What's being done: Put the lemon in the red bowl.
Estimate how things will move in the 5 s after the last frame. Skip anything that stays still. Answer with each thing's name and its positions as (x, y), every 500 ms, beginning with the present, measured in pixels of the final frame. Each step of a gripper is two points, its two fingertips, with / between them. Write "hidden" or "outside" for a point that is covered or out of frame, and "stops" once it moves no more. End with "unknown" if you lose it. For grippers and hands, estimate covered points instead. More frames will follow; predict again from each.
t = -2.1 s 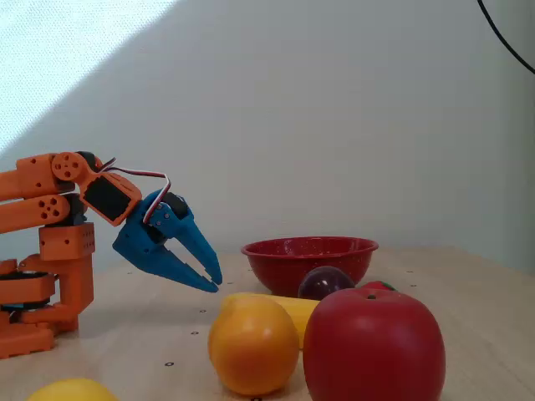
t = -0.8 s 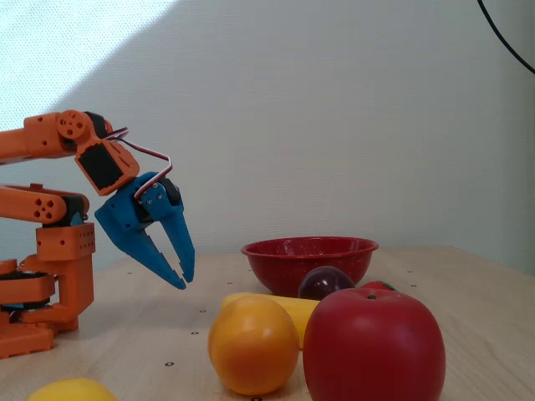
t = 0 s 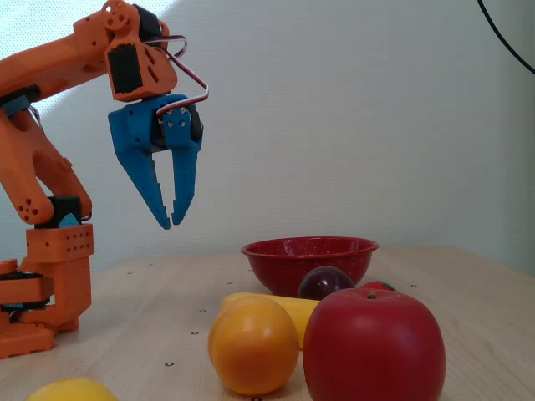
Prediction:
blue two-finger gripper: (167, 228)/(176, 224) (156, 218)/(167, 214) (126, 247)/(140, 241) (52, 294)/(111, 290) (11, 346)/(149, 287) (0, 382)/(183, 263) (0, 389)/(208, 289) (0, 397)/(234, 316) (0, 399)/(250, 335) (0, 399)/(247, 358) (0, 399)/(229, 388)

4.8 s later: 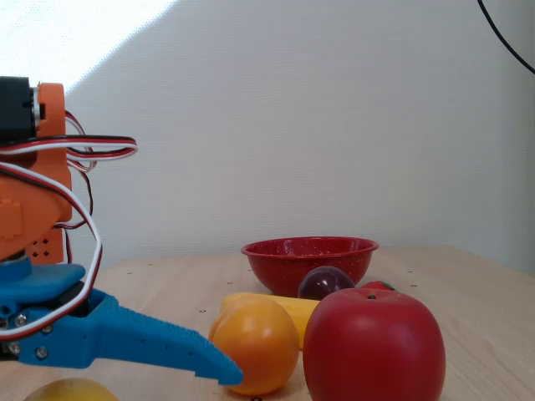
yellow lemon: (72, 399) (72, 399) (72, 399) (61, 399) (61, 399) (54, 398) (117, 317) (199, 217) (239, 165) (269, 179) (286, 228)
blue two-finger gripper: (0, 399)/(242, 379) (0, 399)/(210, 399) (0, 399)/(187, 399) (0, 399)/(159, 399) (0, 399)/(152, 399) (0, 399)/(143, 399) (73, 330)/(192, 323) (163, 241)/(255, 225) (217, 192)/(278, 168) (260, 206)/(296, 174) (280, 253)/(311, 224)

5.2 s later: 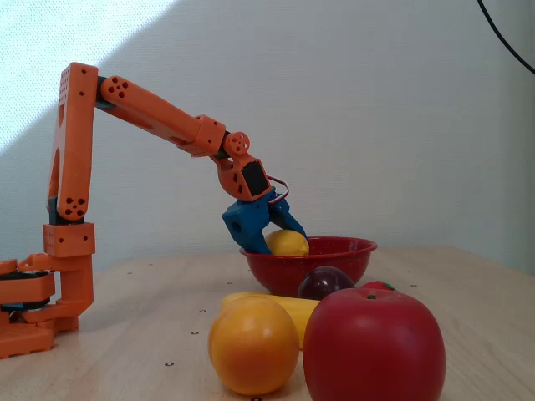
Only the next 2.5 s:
yellow lemon: (286, 250) (324, 257) (321, 261) (318, 265) (299, 267) (300, 267)
blue two-finger gripper: (280, 274)/(312, 250) (293, 226)/(310, 209) (264, 228)/(276, 214) (235, 230)/(242, 220) (217, 276)/(222, 267) (222, 290)/(226, 281)

